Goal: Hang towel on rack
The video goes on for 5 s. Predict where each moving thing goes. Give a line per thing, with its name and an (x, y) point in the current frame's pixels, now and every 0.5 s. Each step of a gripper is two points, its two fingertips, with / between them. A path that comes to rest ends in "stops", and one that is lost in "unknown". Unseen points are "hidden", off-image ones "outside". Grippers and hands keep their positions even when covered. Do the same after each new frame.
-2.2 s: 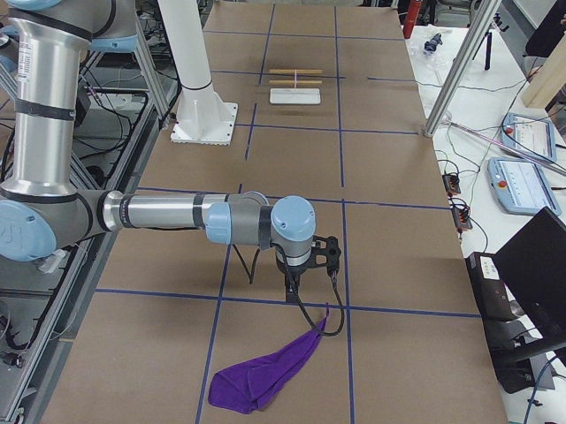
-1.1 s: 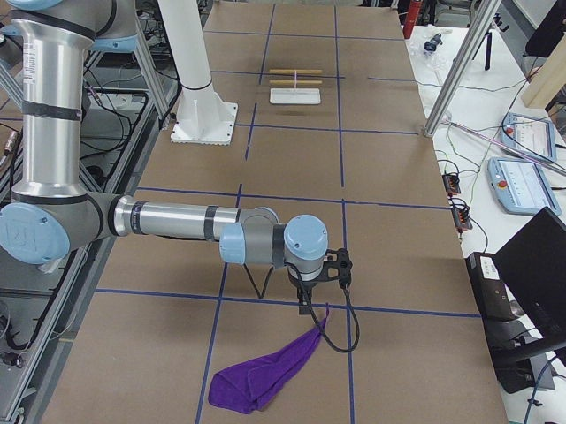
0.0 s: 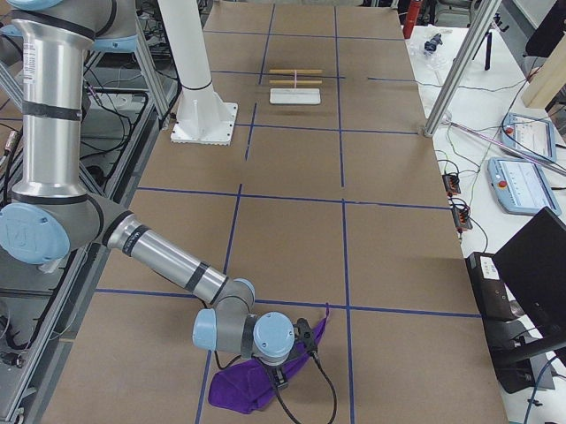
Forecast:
purple towel: (264, 375) (264, 375) (264, 375) (264, 374) (265, 373) (269, 370) (307, 334) (353, 291) (371, 232) (384, 171) (362, 128)
robot's left gripper: outside outside outside outside outside outside outside outside outside (353, 10)/(350, 16) (348, 40)/(350, 41)
robot's right gripper: (266, 348)/(277, 380) (266, 359)/(279, 391) (262, 363)/(273, 395) (259, 364)/(270, 396) (260, 372)/(267, 390) (269, 374)/(271, 377) (304, 350)/(306, 354) (360, 288)/(362, 291) (390, 212)/(391, 215) (390, 146)/(391, 149) (361, 103)/(361, 105)

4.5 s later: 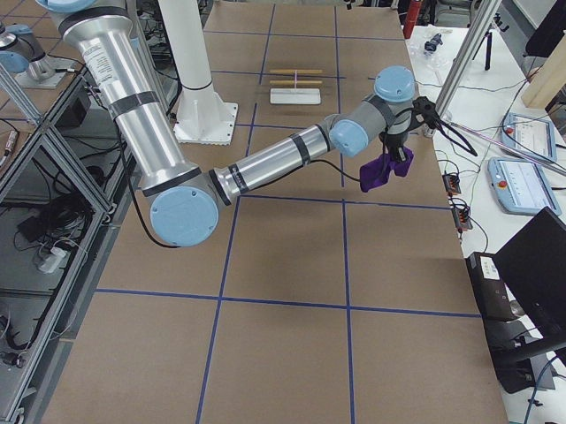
purple towel: (385, 169) (361, 126) (339, 87) (337, 80) (335, 73) (333, 69) (332, 72) (330, 80) (328, 88) (333, 86) (333, 79)
robot's left gripper: (353, 12)/(350, 17) (348, 41)/(350, 41) (340, 58)/(350, 53) (335, 71)/(349, 65) (339, 77)/(355, 70) (339, 80)/(354, 73) (346, 78)/(347, 78) (347, 75)/(347, 75) (345, 69)/(346, 69) (347, 57)/(347, 56) (336, 59)/(336, 59)
robot's right gripper: (389, 144)/(390, 147) (359, 101)/(360, 103) (342, 78)/(343, 80) (339, 68)/(340, 70) (336, 62)/(337, 64) (333, 60)/(334, 62) (332, 62)/(333, 64) (322, 67)/(328, 79) (300, 94)/(309, 117) (307, 142)/(311, 167) (314, 194)/(318, 219)

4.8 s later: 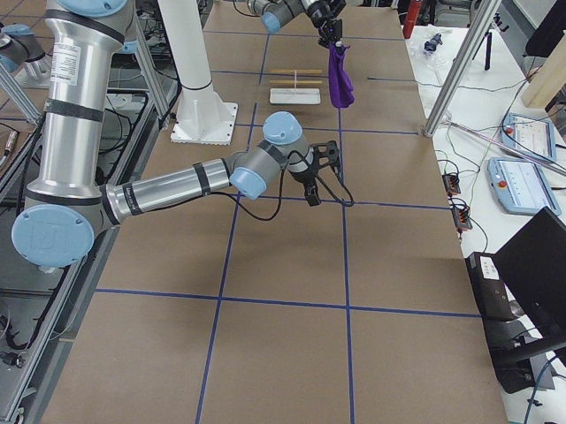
purple towel: (340, 79) (324, 79) (309, 79) (294, 79) (296, 79) (299, 79) (300, 79) (301, 80) (301, 84) stops
robot's left gripper: (341, 56)/(341, 56) (328, 61)/(328, 61) (311, 67)/(311, 67) (305, 56)/(305, 55) (306, 54)/(307, 54) (311, 53)/(311, 53) (313, 60)/(313, 60) (313, 59)/(314, 60) (315, 53)/(316, 59) (321, 38)/(321, 46) (324, 24)/(322, 34)
robot's right gripper: (314, 177)/(318, 202) (308, 215)/(312, 240) (293, 237)/(300, 263) (291, 243)/(297, 270) (297, 244)/(304, 271) (296, 245)/(300, 274) (296, 242)/(300, 271) (297, 239)/(300, 269) (297, 242)/(300, 271) (298, 259)/(300, 290) (304, 276)/(306, 308)

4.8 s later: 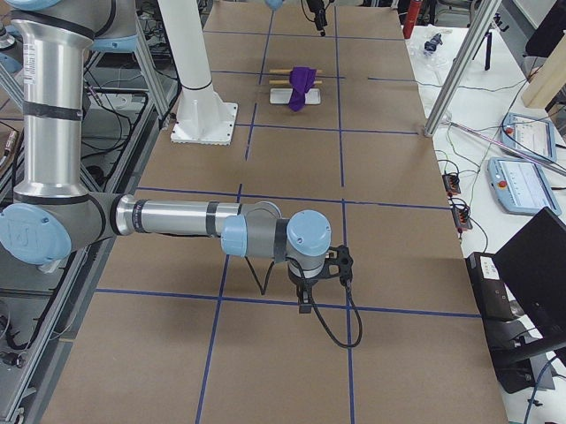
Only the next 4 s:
robot's left gripper: (325, 28)/(323, 37) (328, 12)/(324, 22) outside/(326, 2) outside/(320, 2) stops

